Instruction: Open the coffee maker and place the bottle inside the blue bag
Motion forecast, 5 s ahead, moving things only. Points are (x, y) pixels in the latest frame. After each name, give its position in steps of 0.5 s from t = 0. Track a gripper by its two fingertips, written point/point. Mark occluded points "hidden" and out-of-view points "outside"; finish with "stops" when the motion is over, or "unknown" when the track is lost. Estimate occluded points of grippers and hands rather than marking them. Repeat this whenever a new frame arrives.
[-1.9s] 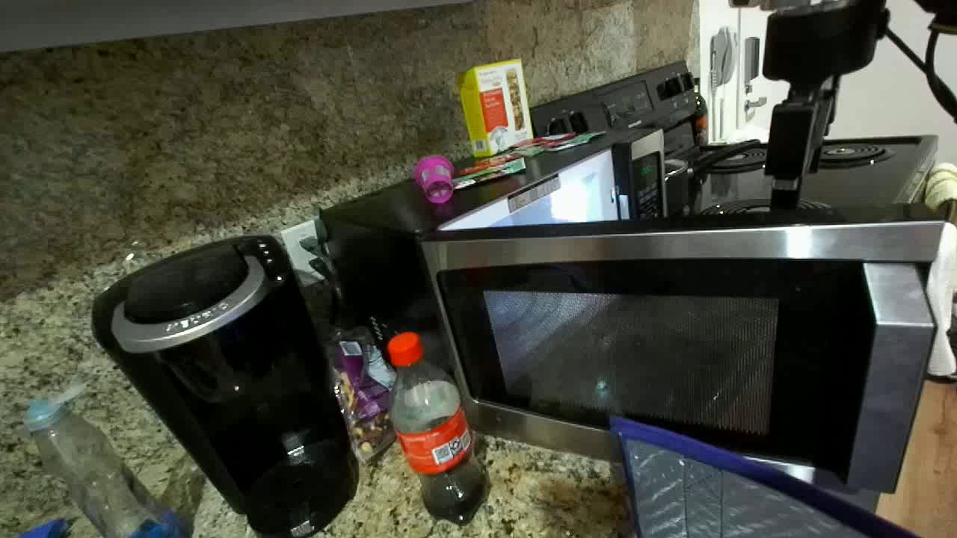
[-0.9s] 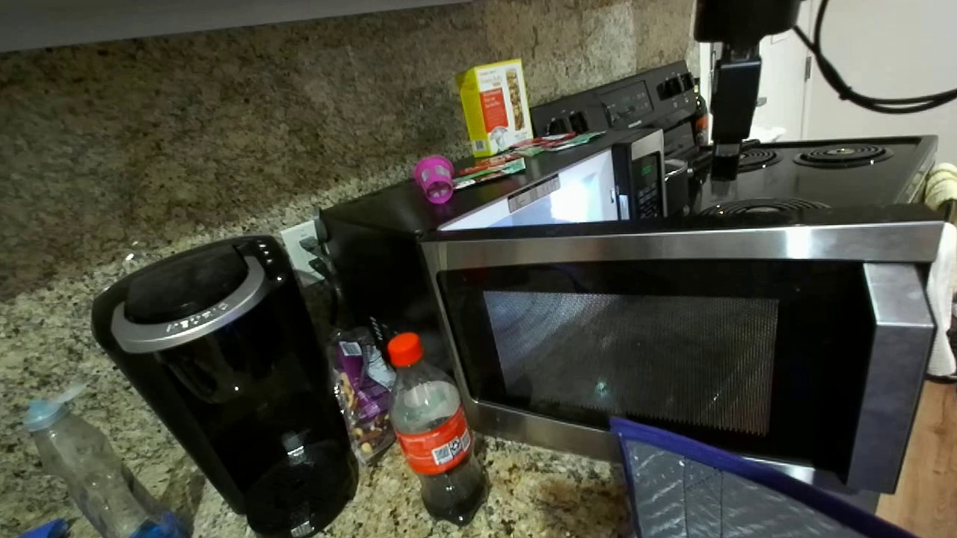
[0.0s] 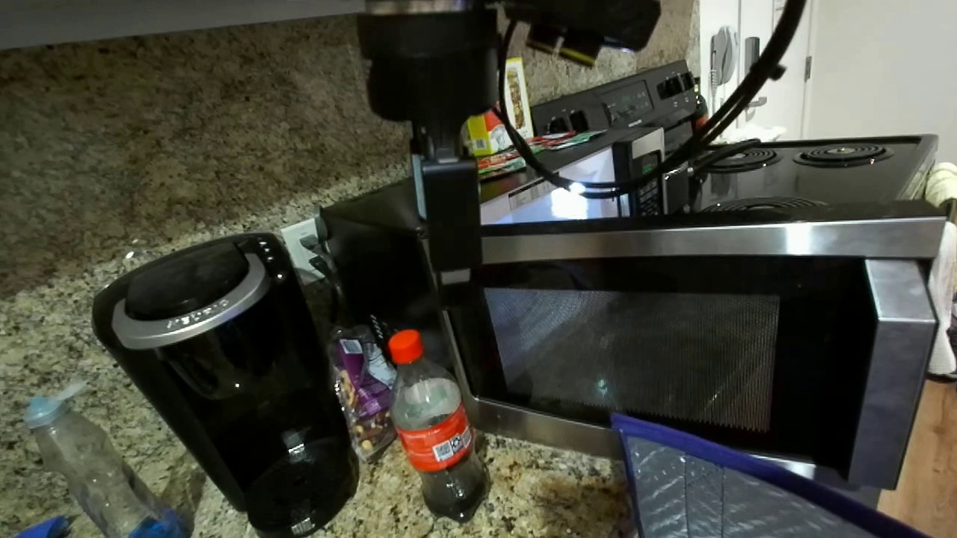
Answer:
black coffee maker lid with silver handle: (188, 296) (188, 296) (188, 296) (188, 296) hidden hidden hidden hidden hidden (173, 266) hidden
black robot gripper: (459, 308)/(456, 285) (432, 365)/(429, 340) (359, 448)/(362, 419) (305, 508)/(313, 475) (296, 535)/(303, 511) (268, 499)/(276, 469) (230, 409)/(240, 385) (216, 361)/(227, 340) (200, 304)/(210, 286) (202, 266)/(214, 248) (241, 312)/(251, 291)

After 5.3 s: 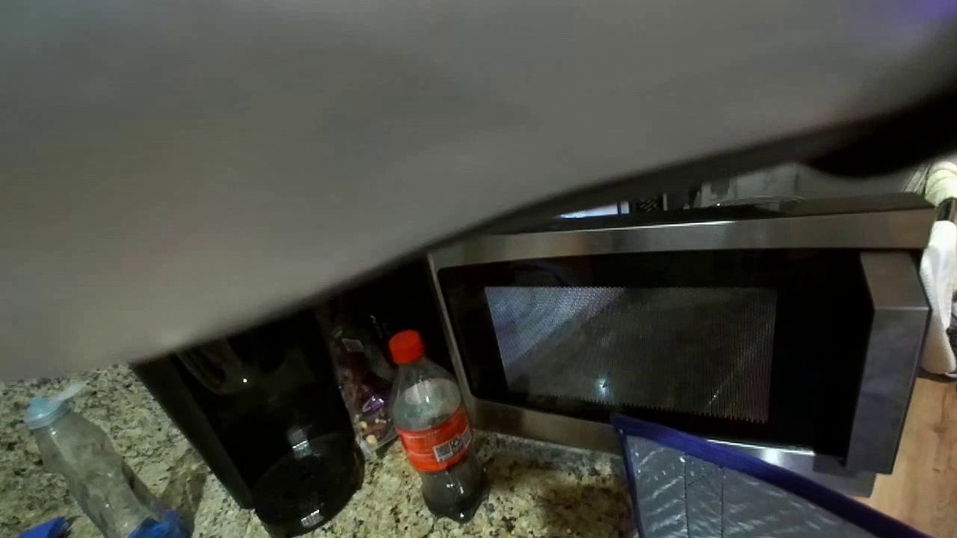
black coffee maker lid with silver handle: hidden hidden (323, 281) (322, 279) (322, 276) (321, 270) (320, 263) stops
cola bottle with red cap: (434, 432) (541, 439) stops
black robot gripper: (262, 336)/(271, 314) (394, 433)/(397, 403) (428, 421)/(426, 395) (402, 397)/(402, 373) (376, 372)/(378, 351) (362, 335)/(366, 318) (359, 298)/(365, 284) (356, 285)/(362, 271) (354, 247)/(360, 235) (359, 165)/(365, 156) (375, 131)/(386, 108)

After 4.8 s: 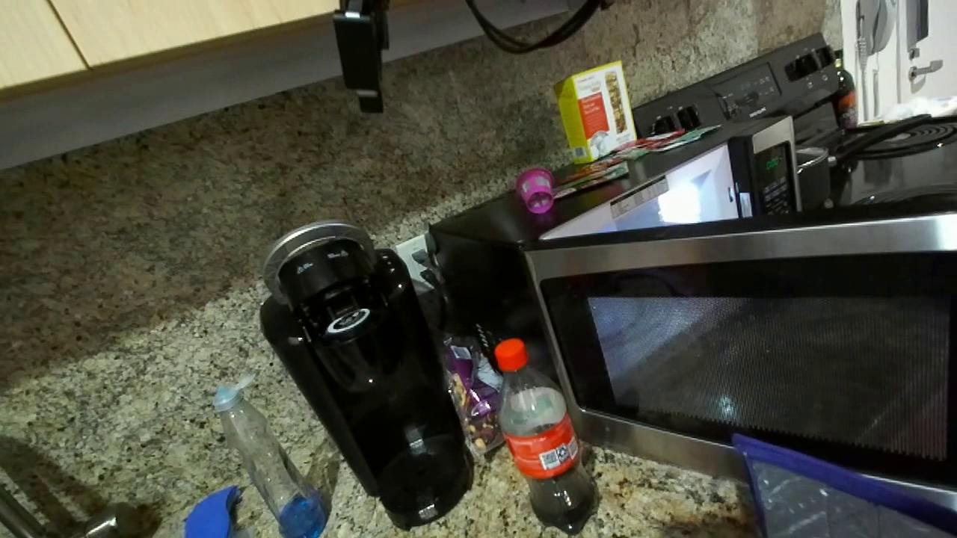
black robot gripper: (369, 114)/(375, 105) (383, 157)/(401, 113) (383, 132)/(412, 85) (379, 89)/(418, 48) (376, 55)/(425, 19) (377, 77)/(441, 50) (378, 99)/(456, 81) (446, 284)/(512, 244) (458, 354)/(504, 302) (483, 371)/(500, 316) (501, 385)/(505, 329)

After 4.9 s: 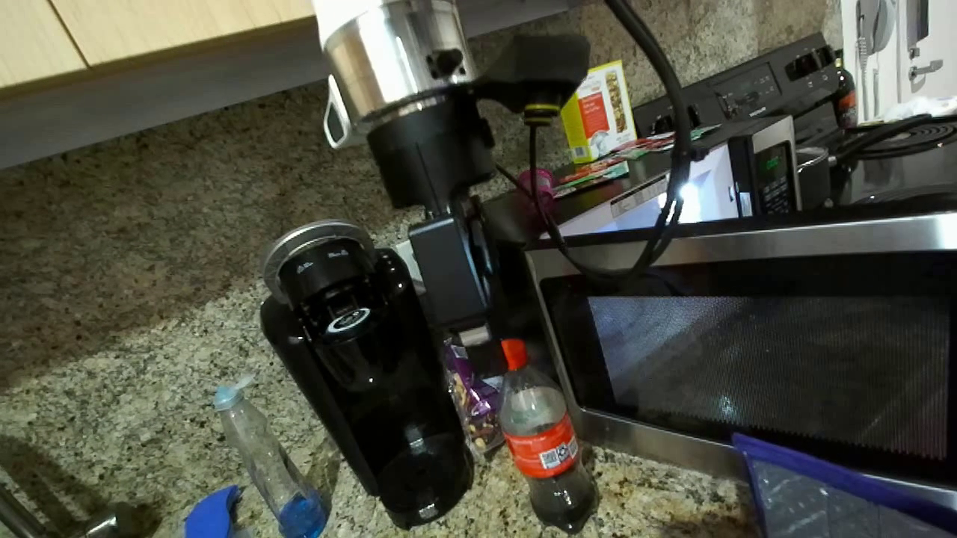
cola bottle with red cap: (541, 439) (541, 439) (541, 439) (541, 439) (541, 439) (543, 442) (543, 402) (543, 358) (621, 351) (762, 424) (810, 486)
black robot gripper: (490, 377)/(501, 320) (528, 409)/(518, 353) (512, 392)/(508, 343) (517, 385)/(512, 342) (531, 393)/(519, 351) (527, 385)/(520, 364) (521, 315)/(515, 296) (516, 240)/(510, 223) (574, 177)/(558, 164) (678, 212)/(649, 200) (685, 315)/(666, 292)

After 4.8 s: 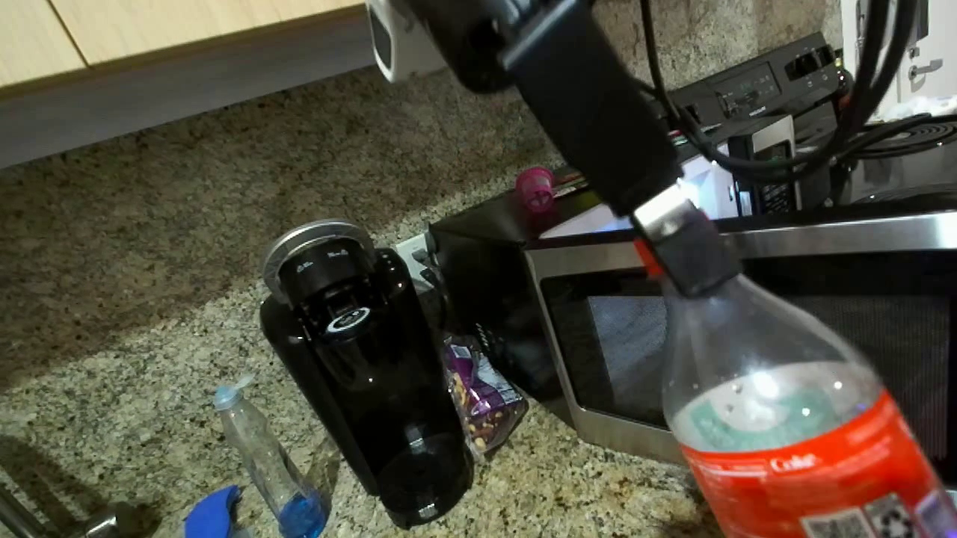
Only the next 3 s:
black robot gripper: (709, 288)/(680, 272) (648, 354)/(644, 322) (587, 419)/(608, 372) (521, 467)/(567, 408) (398, 275)/(473, 245) (418, 92)/(497, 82) (505, 24)/(586, 6)

